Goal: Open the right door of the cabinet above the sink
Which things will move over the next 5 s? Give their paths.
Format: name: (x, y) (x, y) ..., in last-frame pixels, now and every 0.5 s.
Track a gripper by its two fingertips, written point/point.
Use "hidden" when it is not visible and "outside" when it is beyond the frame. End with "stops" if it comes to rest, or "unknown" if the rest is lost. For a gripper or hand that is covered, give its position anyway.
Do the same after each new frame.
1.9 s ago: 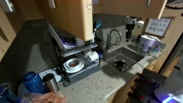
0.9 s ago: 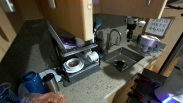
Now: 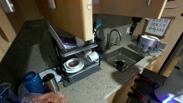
gripper: (131, 34)/(130, 35) (129, 28)/(129, 29) (127, 21)/(127, 21) (129, 12)/(129, 12) (131, 3)/(131, 3) outside outside outside outside outside outside

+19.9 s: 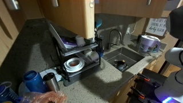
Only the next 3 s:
wooden cabinet door: (169, 7) (167, 7) (166, 7) (166, 7) (165, 7) hidden hidden
gripper: outside outside outside outside outside (154, 9)/(153, 9) (143, 18)/(143, 18)

